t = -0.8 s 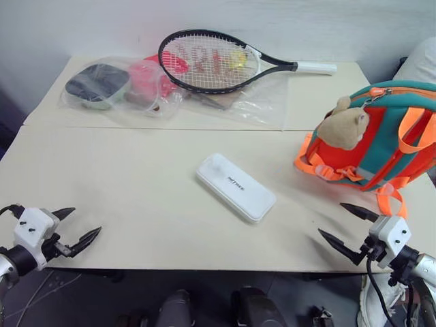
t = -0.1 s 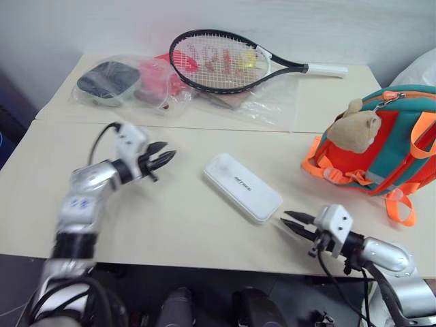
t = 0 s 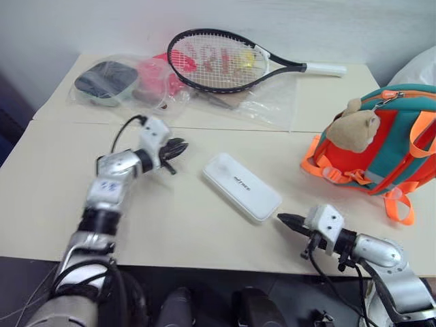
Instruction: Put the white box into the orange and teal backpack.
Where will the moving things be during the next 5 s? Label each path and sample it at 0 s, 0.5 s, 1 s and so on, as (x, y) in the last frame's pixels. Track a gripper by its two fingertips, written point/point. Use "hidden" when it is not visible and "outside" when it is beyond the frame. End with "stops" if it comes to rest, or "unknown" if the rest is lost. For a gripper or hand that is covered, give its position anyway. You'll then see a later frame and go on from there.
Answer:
white box: (243, 187) (245, 195) (247, 203) (247, 204) (247, 204) (240, 204) (222, 195) (201, 208) (177, 183) (146, 151) (136, 141)
orange and teal backpack: (386, 142) (386, 142) (386, 142) (386, 142) (386, 142) (386, 142) (386, 142) (380, 137) (376, 136) (332, 144) (298, 157)
beige plush zipper charm: (353, 129) (352, 128) (351, 128) (351, 127) (351, 127) (351, 127) (351, 127) (342, 126) (330, 115) (267, 118) (232, 147)
left gripper: (185, 140)/(189, 144) (193, 165)/(195, 168) (201, 190)/(202, 193) (185, 197)/(191, 194) (202, 202)/(210, 192) (220, 207)/(228, 192) (205, 199)/(208, 192) (184, 217)/(186, 212) (163, 195)/(164, 190) (138, 166)/(138, 160) (128, 160)/(128, 154)
right gripper: (277, 215)/(277, 217) (281, 206)/(281, 209) (284, 198)/(284, 201) (289, 196)/(289, 199) (288, 197)/(288, 199) (278, 200)/(278, 203) (317, 208)/(313, 213) (387, 205)/(382, 207) (360, 164)/(350, 168) (285, 154)/(272, 160) (268, 177)/(258, 186)

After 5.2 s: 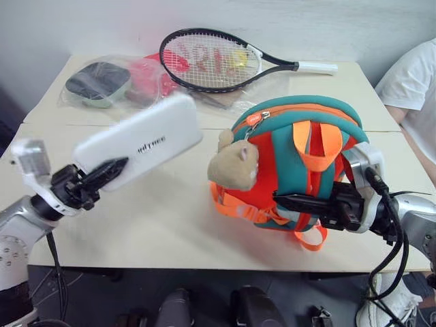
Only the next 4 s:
white box: (138, 142) (186, 154) (228, 155) hidden hidden hidden hidden hidden hidden
orange and teal backpack: (294, 162) (301, 165) (304, 166) (301, 162) (296, 163) (298, 162) (292, 163) (294, 168) (296, 165)
beige plush zipper charm: (234, 163) (247, 176) (245, 177) (240, 170) (244, 176) (250, 169) (195, 143) (211, 182) (206, 175)
left gripper: (129, 164)/(129, 158) (166, 169)/(169, 166) (223, 149)/(227, 162) (269, 144)/(272, 161) (211, 160)/(212, 190) (243, 159)/(247, 189) (188, 142)/(189, 152) (208, 181)/(207, 191) (158, 188)/(168, 213)
right gripper: (281, 187)/(272, 198) (288, 189)/(280, 198) (288, 191)/(280, 201) (280, 187)/(272, 197) (277, 186)/(269, 195) (275, 185)/(268, 194) (275, 185)/(267, 195) (272, 189)/(265, 198) (322, 179)/(298, 202)

